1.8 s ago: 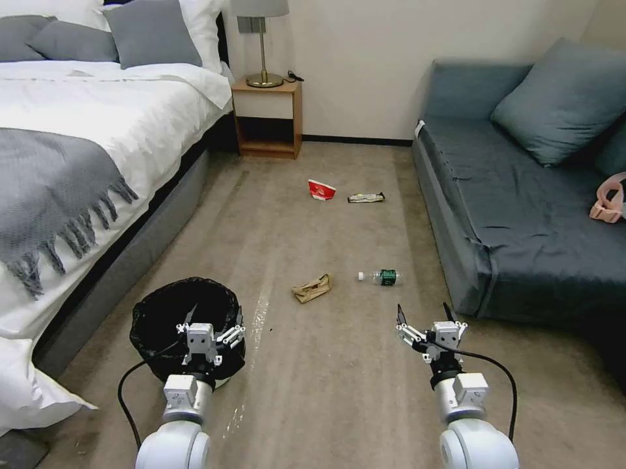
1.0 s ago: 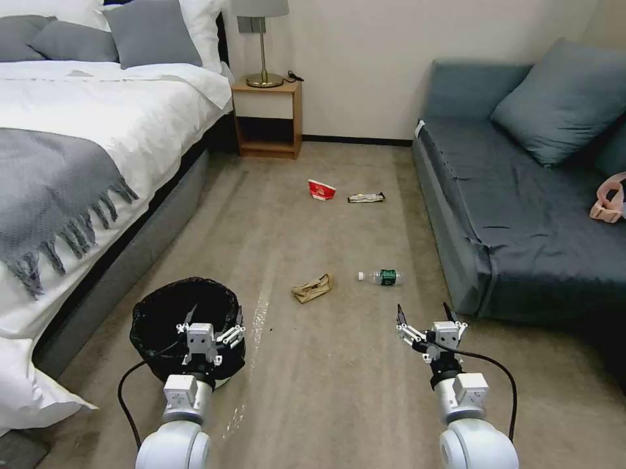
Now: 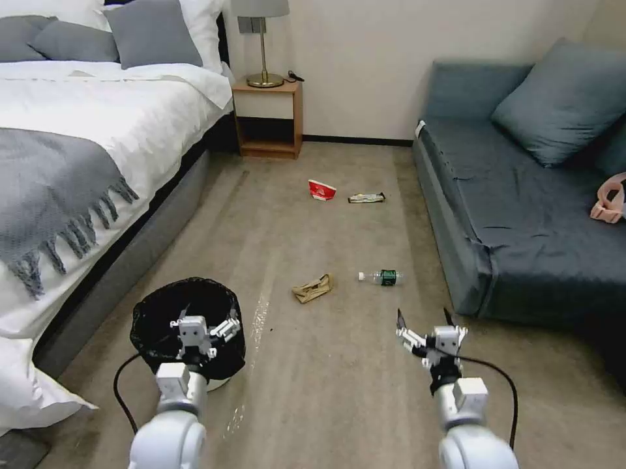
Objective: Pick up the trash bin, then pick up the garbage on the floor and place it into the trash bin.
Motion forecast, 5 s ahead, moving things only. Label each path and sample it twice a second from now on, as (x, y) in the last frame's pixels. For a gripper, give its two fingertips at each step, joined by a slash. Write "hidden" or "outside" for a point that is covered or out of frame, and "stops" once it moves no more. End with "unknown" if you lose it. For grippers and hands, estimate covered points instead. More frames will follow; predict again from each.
robot's left gripper: (193, 309)/(237, 308) (184, 301)/(226, 294) (171, 296)/(214, 290) (154, 290)/(198, 283) (114, 278)/(162, 271) (90, 280)/(137, 271) (111, 314)/(153, 304) (123, 318)/(164, 309) (135, 328)/(172, 316) (142, 327)/(162, 320) (149, 323)/(153, 321)
robot's right gripper: (445, 309)/(400, 310) (453, 391)/(403, 383) (451, 385)/(400, 380) (448, 385)/(397, 382) stops

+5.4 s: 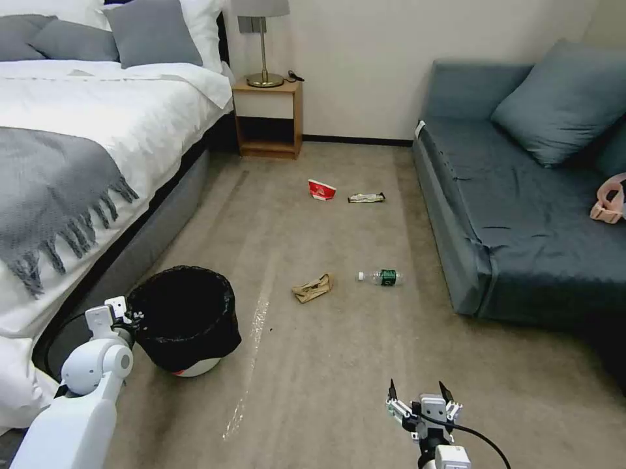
trash bin with black liner: (184, 320) (164, 313) (162, 308) (165, 310) (171, 317) (176, 321) (176, 320) (177, 320) (180, 322) (183, 324) (186, 324)
crumpled brown paper bag: (312, 288) (312, 288) (312, 288) (312, 288) (312, 288) (312, 288) (312, 291) (313, 300) (314, 309) (315, 322) (315, 338)
clear plastic bottle with green label: (381, 278) (381, 278) (381, 278) (381, 278) (381, 278) (381, 278) (383, 280) (385, 287) (388, 296) (391, 309) (394, 324)
robot's left gripper: (135, 314)/(137, 314) (119, 297)/(121, 296) (116, 283)/(118, 282) (113, 287)/(115, 287) (125, 299)/(127, 299) (126, 303)/(128, 303) (127, 302)/(129, 302) (129, 302)/(131, 302) (130, 302)/(132, 302) (136, 305)/(138, 305) (138, 306)/(140, 306)
robot's right gripper: (441, 387)/(393, 384) (441, 388)/(393, 385) (432, 393)/(385, 392) (426, 394)/(380, 396) (429, 392)/(382, 391) (431, 389)/(384, 387) (429, 389)/(382, 387) (429, 392)/(382, 390) stops

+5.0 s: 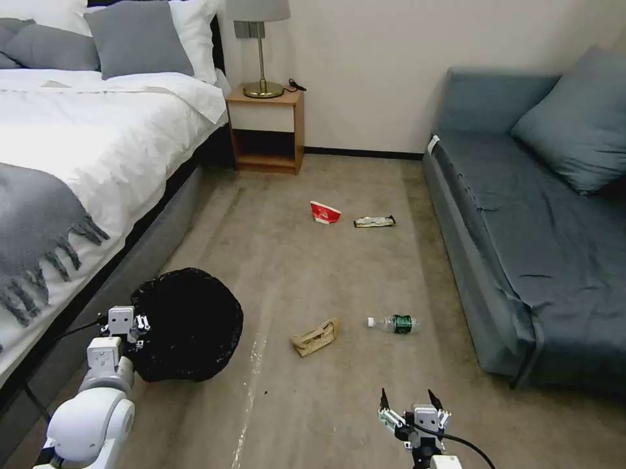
trash bin with black liner: (186, 324) (188, 324) (187, 322) (190, 324) (196, 323) (199, 322) (201, 326) (203, 333) (207, 335) stops
crumpled brown paper bag: (315, 338) (314, 358) (314, 380) (315, 403) (315, 417) stops
clear plastic bottle with green label: (394, 324) (396, 342) (401, 362) (408, 383) (411, 396) stops
robot's left gripper: (138, 306)/(140, 306) (139, 306)/(141, 306) (139, 304)/(141, 304) (142, 306)/(143, 306) (151, 304)/(152, 304) (156, 302)/(158, 302) (154, 304)/(156, 304) (158, 304)/(160, 304) (164, 309)/(166, 309) stops
robot's right gripper: (429, 395)/(383, 393) (429, 395)/(383, 394) (428, 396)/(383, 395) (428, 399)/(382, 398) (424, 400)/(379, 399) (437, 385)/(391, 386) (428, 362)/(387, 373) (400, 330)/(376, 360) (357, 339)/(347, 378) (341, 359)/(338, 398) (328, 383)/(329, 423)

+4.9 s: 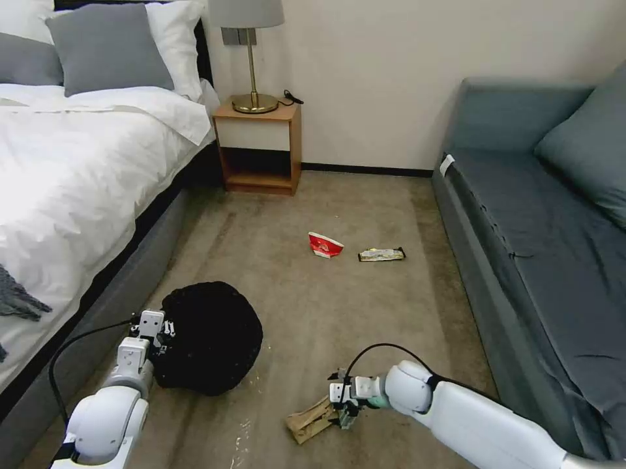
trash bin with black liner: (207, 338) (205, 335) (207, 335) (210, 334) (215, 331) (220, 327) stops
crumpled brown paper bag: (315, 417) (313, 418) (315, 415) (331, 387) (333, 320) (280, 278) (222, 276) (218, 292) (228, 304) (226, 313) (232, 336)
robot's left gripper: (166, 311)/(168, 311) (164, 309)/(166, 309) (166, 309)/(168, 309) (170, 309)/(171, 309) (172, 305)/(174, 305) (177, 300)/(179, 300) (185, 293)/(186, 294) stops
robot's right gripper: (330, 380)/(330, 421) (323, 390)/(324, 424) (322, 403)/(323, 416) (332, 393)/(332, 393) (342, 326)/(342, 326) (308, 274)/(308, 275) (218, 284)/(218, 284) (233, 299)/(233, 299) (237, 312)/(236, 314) (242, 305)/(229, 326) (252, 295)/(231, 329)

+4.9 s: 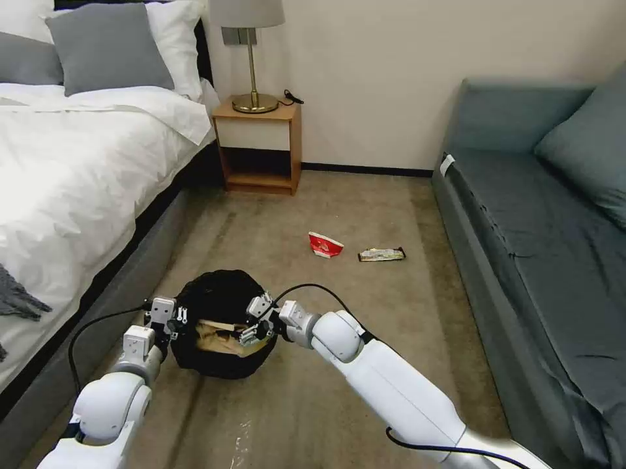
trash bin with black liner: (224, 324) (223, 322) (220, 325) (224, 325) (228, 325) (230, 331) (231, 336) (234, 335) (236, 337) stops
crumpled brown paper bag: (232, 338) (234, 328) (231, 330) (233, 329) (237, 329) (239, 337) (242, 345) (245, 345) (246, 348) stops
robot's left gripper: (183, 296)/(185, 296) (183, 295)/(185, 295) (180, 298)/(181, 298) (186, 294)/(188, 295) (186, 297)/(188, 297) (185, 305)/(187, 306) (191, 306)/(192, 306) (194, 305)/(195, 305) stops
robot's right gripper: (251, 297)/(230, 331) (253, 288)/(233, 322) (317, 268)/(298, 298) (398, 292)/(378, 323) (415, 354)/(400, 391) (416, 382)/(403, 421) (420, 390)/(411, 429) (425, 377)/(416, 414) (424, 374)/(416, 411) (421, 378)/(415, 414) (421, 389)/(418, 408)

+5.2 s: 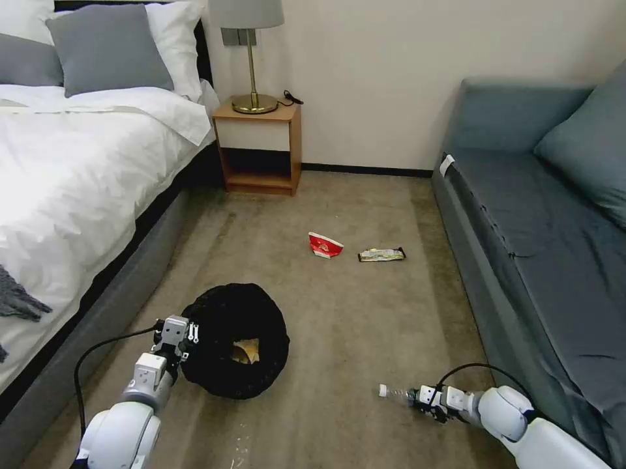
trash bin with black liner: (234, 341) (233, 340) (232, 338) (239, 340) (244, 338) (244, 336) (242, 333) (241, 331) (239, 330) stops
crumpled brown paper bag: (246, 351) (244, 350) (244, 347) (249, 349) (254, 347) (256, 345) (255, 343) (253, 341) (251, 339) (249, 338) (246, 340)
clear plastic bottle with green label: (411, 397) (411, 392) (404, 363) (368, 295) (303, 272) (269, 277) (256, 302) (248, 316) (243, 324) (238, 330) (236, 331)
robot's right gripper: (421, 393)/(419, 405) (421, 394)/(420, 400) (416, 371)/(415, 377) (382, 296)/(378, 300) (315, 269)/(310, 272) (256, 289)/(251, 292) (252, 314)/(247, 317) (256, 325)/(251, 328) (261, 328)/(252, 334) (265, 323)/(239, 341) (283, 304)/(250, 319)

